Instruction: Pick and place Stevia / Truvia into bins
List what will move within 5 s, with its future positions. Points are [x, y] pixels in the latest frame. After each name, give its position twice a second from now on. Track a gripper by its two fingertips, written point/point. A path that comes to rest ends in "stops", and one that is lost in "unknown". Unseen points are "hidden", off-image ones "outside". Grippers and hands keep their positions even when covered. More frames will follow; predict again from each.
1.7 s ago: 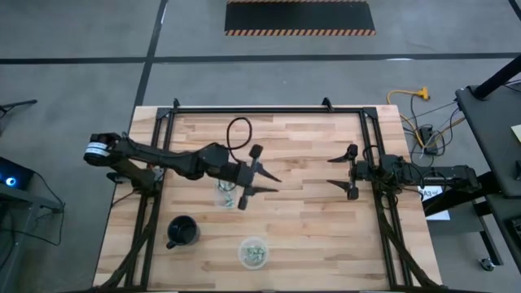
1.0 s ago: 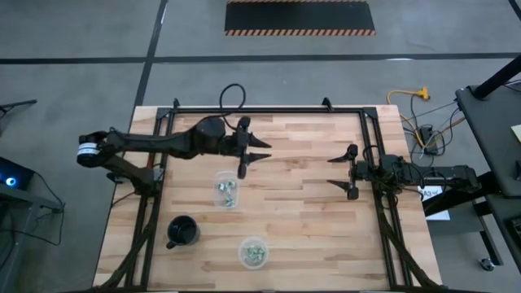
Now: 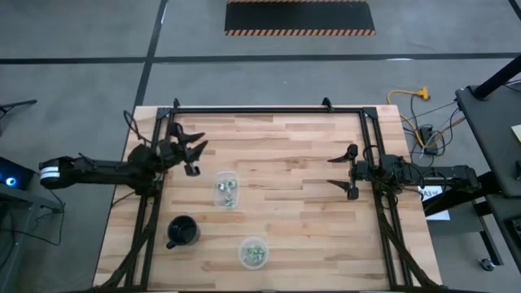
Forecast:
robot's left gripper: [202, 131]/[205, 137] [193, 131]/[195, 136] [186, 131]/[189, 136] [192, 137]/[195, 143] [200, 145]/[202, 150] [205, 151]/[207, 156] [208, 160]/[209, 166] stops

